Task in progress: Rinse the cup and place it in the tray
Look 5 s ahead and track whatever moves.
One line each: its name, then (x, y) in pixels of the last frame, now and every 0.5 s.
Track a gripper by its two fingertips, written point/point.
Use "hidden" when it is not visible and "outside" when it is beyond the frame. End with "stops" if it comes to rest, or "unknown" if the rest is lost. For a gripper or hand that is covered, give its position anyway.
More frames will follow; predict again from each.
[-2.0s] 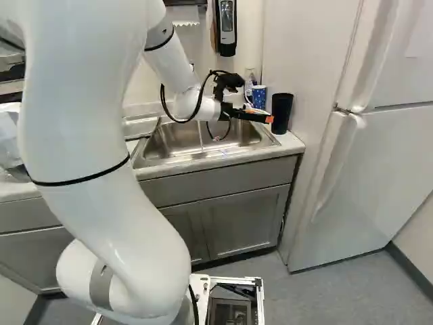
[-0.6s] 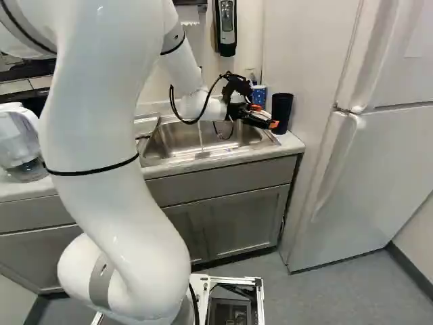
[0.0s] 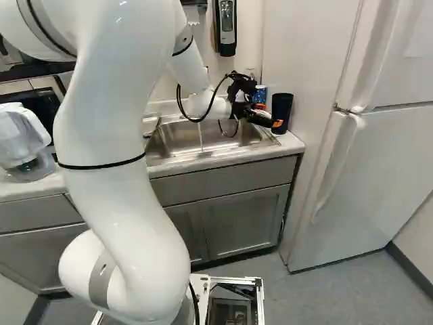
dark plastic cup: (281, 113) (281, 113) (282, 110) (282, 105) (281, 100) (274, 93) (268, 92) (262, 92) (256, 93) (249, 93) (244, 92)
black gripper with orange tips: (283, 123)/(266, 107) (287, 123)/(272, 107) (289, 119)/(275, 105) (290, 114)/(276, 101) (290, 107)/(276, 96) (282, 102)/(269, 91) (276, 101)/(262, 91) (270, 99)/(255, 92) (265, 99)/(248, 93) (258, 99)/(241, 94) (253, 97)/(236, 94)

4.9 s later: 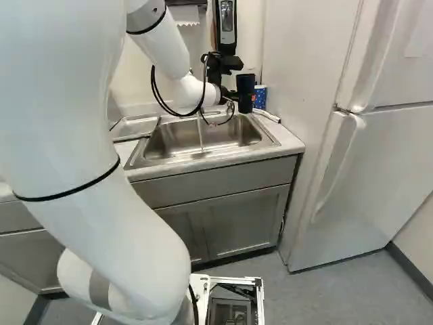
dark plastic cup: (246, 93) (238, 91) (232, 91) (228, 91) (226, 96) (223, 104) (217, 113) (212, 122) (203, 121) (198, 121) (198, 121)
black gripper with orange tips: (255, 97)/(237, 94) (247, 95)/(230, 93) (241, 94)/(224, 93) (237, 94)/(220, 93) (235, 99)/(218, 98) (232, 107)/(215, 106) (226, 116)/(209, 115) (221, 124)/(204, 123) (213, 124)/(196, 123) (208, 124)/(191, 123) (208, 124)/(191, 123)

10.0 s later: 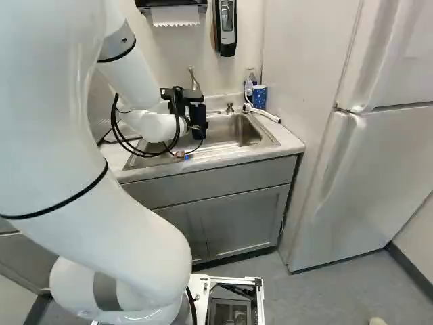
dark plastic cup: (198, 121) (198, 121) (188, 121) (177, 121) (167, 113) (162, 104) stops
black gripper with orange tips: (208, 124)/(190, 123) (207, 124)/(189, 123) (198, 125)/(181, 124) (187, 123)/(169, 123) (179, 115)/(160, 116) (174, 106)/(156, 108) (171, 103)/(153, 104) (170, 105)/(153, 102) (169, 108)/(153, 100) (168, 111)/(154, 99) (165, 113)/(155, 98)

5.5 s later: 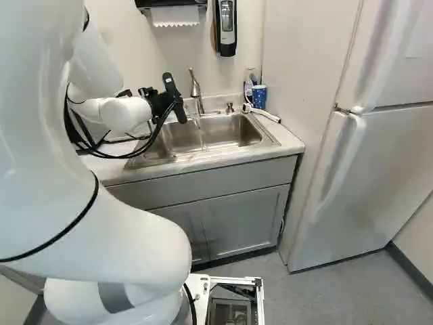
black gripper with orange tips: (162, 116)/(156, 97) (159, 117)/(159, 97) (156, 117)/(162, 98) (154, 116)/(164, 100) (154, 116)/(164, 100) (155, 117)/(162, 99) (158, 117)/(160, 97) (162, 116)/(157, 97) (165, 114)/(155, 97) (168, 111)/(154, 99) (170, 108)/(153, 100)

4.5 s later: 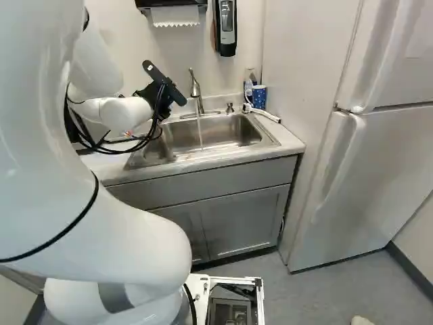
dark plastic cup: (161, 101) (161, 100) (161, 100) (160, 100) (159, 100) (154, 97) (148, 97) (144, 102) (140, 102) (139, 102) (140, 105)
black gripper with orange tips: (168, 111)/(154, 99) (170, 108)/(153, 100) (171, 106)/(153, 102) (171, 103)/(153, 104) (170, 102)/(152, 104) (165, 99)/(147, 102) (159, 98)/(141, 102) (155, 103)/(137, 106) (152, 104)/(134, 107) (150, 103)/(132, 107) (151, 107)/(133, 110)

